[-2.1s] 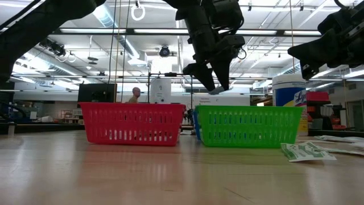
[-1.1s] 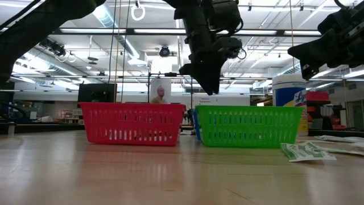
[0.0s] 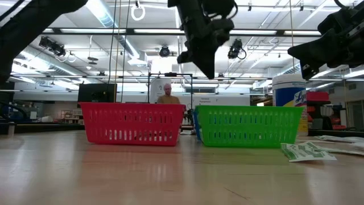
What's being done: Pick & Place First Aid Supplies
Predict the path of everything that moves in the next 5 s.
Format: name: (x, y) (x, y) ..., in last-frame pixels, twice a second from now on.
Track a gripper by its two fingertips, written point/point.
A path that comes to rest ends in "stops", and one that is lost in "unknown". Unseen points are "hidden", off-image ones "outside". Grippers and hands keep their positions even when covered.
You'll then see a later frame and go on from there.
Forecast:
robot's left gripper: (210, 79)/(211, 79) (202, 72)/(202, 72) (186, 76)/(187, 75) (158, 89)/(158, 88) (124, 68)/(124, 68) (98, 73)/(98, 73) (96, 61)/(96, 61) (93, 41)/(93, 41) (89, 46)/(89, 46) (86, 51)/(86, 51) (84, 53)/(84, 53)

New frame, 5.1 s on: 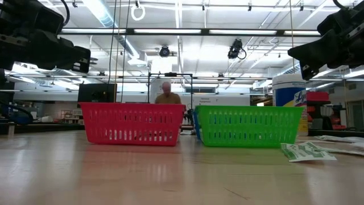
robot's left gripper: (82, 54)/(82, 54) (80, 55)/(80, 55) (82, 59)/(82, 59) (84, 50)/(84, 50) (84, 43)/(83, 43) (83, 43)/(82, 42) (84, 37)/(82, 36) stops
robot's right gripper: (290, 52)/(289, 53) (290, 52)/(289, 53) (290, 52)/(289, 53) (290, 52)/(289, 53) (290, 52)/(289, 53) (290, 52)/(289, 53) (290, 52)/(289, 53) (290, 52)/(289, 53) (291, 47)/(290, 48) (294, 14)/(293, 16) outside

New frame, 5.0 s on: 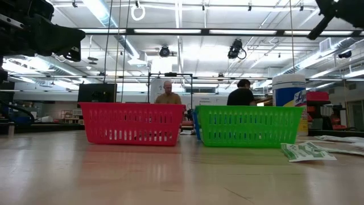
robot's right gripper: outside outside outside outside outside (223, 5)/(224, 6) (217, 27)/(217, 27) (230, 55)/(231, 55) (233, 65)/(233, 65) (216, 61)/(217, 61) (198, 72)/(199, 73)

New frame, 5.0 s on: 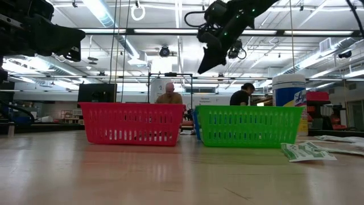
robot's right gripper: (198, 72)/(199, 73) (187, 83)/(191, 87) (182, 67)/(189, 72) (178, 94)/(185, 98) (181, 104)/(189, 106) (179, 113)/(187, 115) (190, 122)/(197, 124) (187, 121)/(194, 123) (183, 111)/(190, 113) (186, 99)/(193, 101) (181, 95)/(188, 98)

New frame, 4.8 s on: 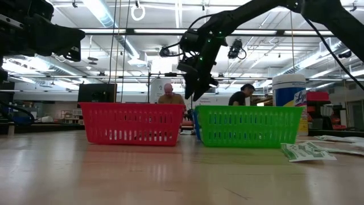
robot's right gripper: (186, 98)/(194, 100) (183, 105)/(188, 106) (182, 114)/(187, 115) (193, 121)/(198, 121) (200, 123)/(204, 124) (201, 129)/(204, 129) (199, 129)/(202, 129) (199, 127)/(202, 127) stops

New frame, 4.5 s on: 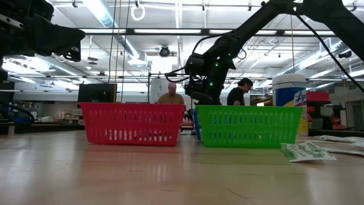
small white and blue packet: (193, 133) (193, 133) (193, 133) (194, 131) (195, 123) (196, 114) (198, 106) (204, 92) hidden hidden hidden
robot's right gripper: (198, 126)/(201, 126) (198, 126)/(202, 126) (198, 129)/(202, 129) (201, 129)/(202, 129) (202, 129)/(202, 129) (200, 114)/(200, 114) (201, 101)/(201, 101) (209, 90)/(209, 90) (208, 88)/(208, 88) (220, 106)/(220, 106) (228, 119)/(228, 119)

